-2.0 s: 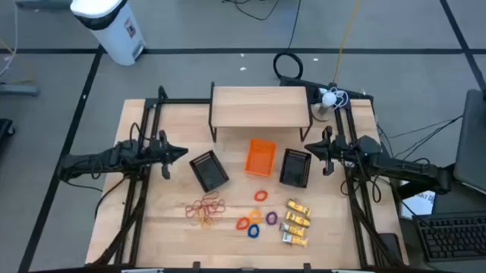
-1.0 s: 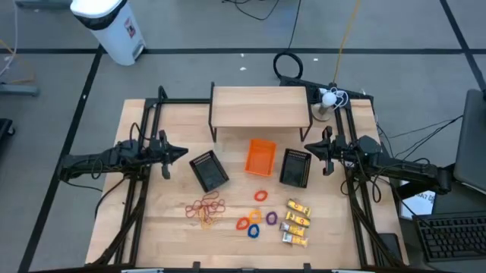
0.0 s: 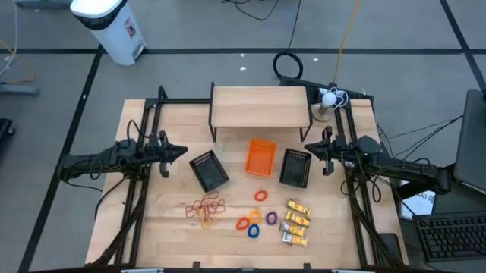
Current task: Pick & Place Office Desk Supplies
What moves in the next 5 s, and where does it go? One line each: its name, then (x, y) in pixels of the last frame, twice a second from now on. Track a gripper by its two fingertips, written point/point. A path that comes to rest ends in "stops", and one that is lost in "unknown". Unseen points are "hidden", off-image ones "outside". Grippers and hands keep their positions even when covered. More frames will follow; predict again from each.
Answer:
robot's left gripper: (188, 148)/(188, 149) (187, 149)/(187, 149) (190, 172)/(190, 172) (188, 200)/(188, 201) (192, 209)/(193, 215) (188, 209)/(189, 215) (190, 207)/(190, 213) (189, 207)/(189, 213) (188, 206)/(189, 212) (191, 213)/(191, 214) (188, 208)/(190, 215)

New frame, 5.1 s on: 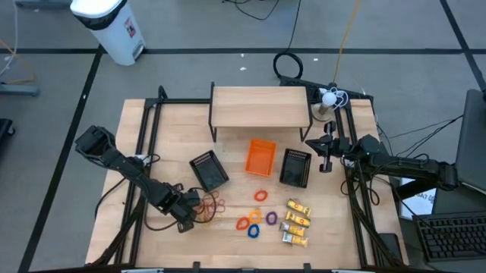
red rubber band: (197, 209) hidden hidden hidden (183, 206) stops
robot's left gripper: (188, 207)/(190, 215) (189, 208)/(191, 213) (189, 214)/(189, 215) (179, 199)/(179, 200) (176, 193)/(176, 193) (176, 204)/(176, 206) (183, 192)/(186, 201) (194, 194)/(195, 203) (197, 195)/(197, 203) (195, 189)/(196, 196) (196, 195)/(197, 203)

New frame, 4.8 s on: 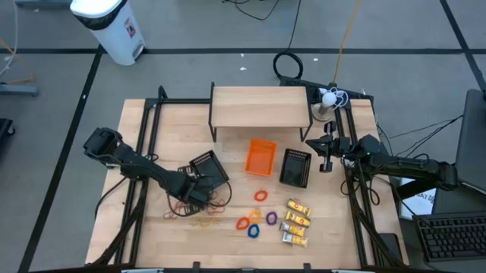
robot's left gripper: (193, 187)/(195, 194) (194, 195)/(195, 203) (194, 197)/(195, 205) (195, 198)/(196, 206) (198, 196)/(198, 204) (195, 196)/(195, 203) (195, 195)/(195, 202) (196, 196)/(196, 203) (192, 196)/(192, 203) (198, 197)/(198, 203) (197, 200)/(197, 201)

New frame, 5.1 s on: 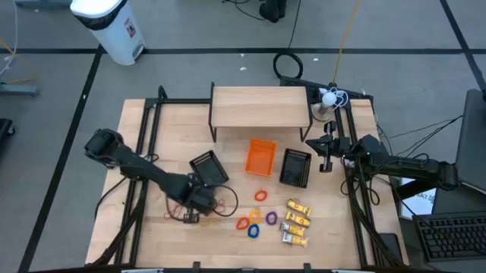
red rubber band: hidden (191, 186) (181, 169) (187, 170) (204, 171) (210, 179) (210, 183) stops
robot's left gripper: (198, 200)/(198, 200) (187, 174)/(187, 174) (177, 159)/(177, 159) (196, 162)/(196, 162) (206, 162)/(206, 162) (207, 166)/(208, 173) (200, 145)/(200, 153) (189, 146)/(189, 146) (189, 154)/(189, 154) (190, 157)/(190, 157) (191, 157)/(191, 158)

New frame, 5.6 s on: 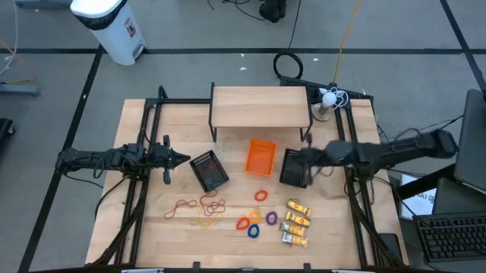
purple hair tie: (272, 218) (272, 218) (272, 218) (272, 218) (271, 217) (274, 204) (287, 180) (292, 163) (282, 157) (268, 154) (262, 156)
robot's right gripper: (284, 158)/(284, 158) (272, 191)/(272, 191) (273, 213)/(272, 208) (270, 217)/(268, 208) (269, 211)/(269, 210) (257, 208)/(257, 208) (286, 170)/(286, 170) (300, 154)/(300, 154) (295, 148)/(295, 148) (263, 148)/(263, 148) (262, 150)/(263, 150)

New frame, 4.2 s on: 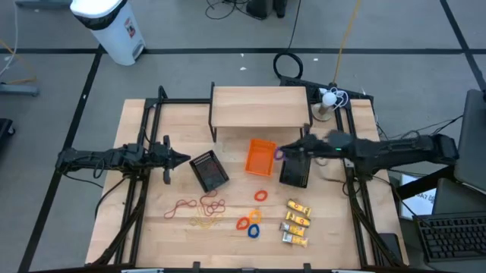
purple hair tie: (279, 154) (261, 155) stops
robot's right gripper: (280, 146)/(280, 146) (260, 148)/(260, 148) (262, 152)/(263, 148) (258, 149)/(258, 147) (290, 152)/(290, 152) (302, 154)/(302, 154) (294, 173)/(294, 173) (300, 208)/(300, 208) (303, 213)/(305, 202) stops

